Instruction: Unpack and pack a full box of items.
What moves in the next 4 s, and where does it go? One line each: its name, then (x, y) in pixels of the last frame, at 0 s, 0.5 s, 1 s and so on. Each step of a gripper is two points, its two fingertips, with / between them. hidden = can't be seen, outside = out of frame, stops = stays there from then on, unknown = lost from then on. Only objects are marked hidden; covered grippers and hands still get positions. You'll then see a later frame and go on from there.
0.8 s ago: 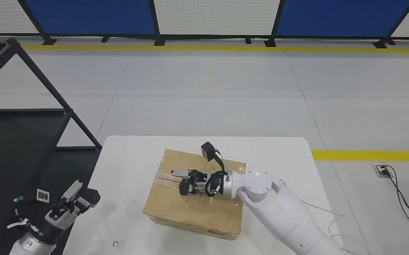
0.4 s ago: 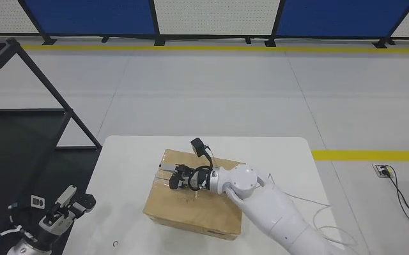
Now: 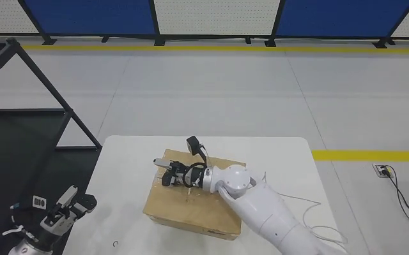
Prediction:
robot's left gripper: (92, 198)/(73, 187) (95, 199)/(76, 188) (101, 198)/(83, 187) (112, 196)/(97, 184) (118, 194)/(106, 183) (124, 193)/(113, 181) (130, 192)/(121, 180) (131, 191)/(123, 179) (121, 181)/(106, 170)
robot's right gripper: (156, 160)/(165, 179) (147, 160)/(158, 178) (159, 159)/(167, 178) (180, 163)/(182, 181) (196, 175)/(202, 190) (225, 174)/(227, 191) (245, 180)/(242, 196) (250, 180)/(246, 197) (274, 164)/(260, 179)

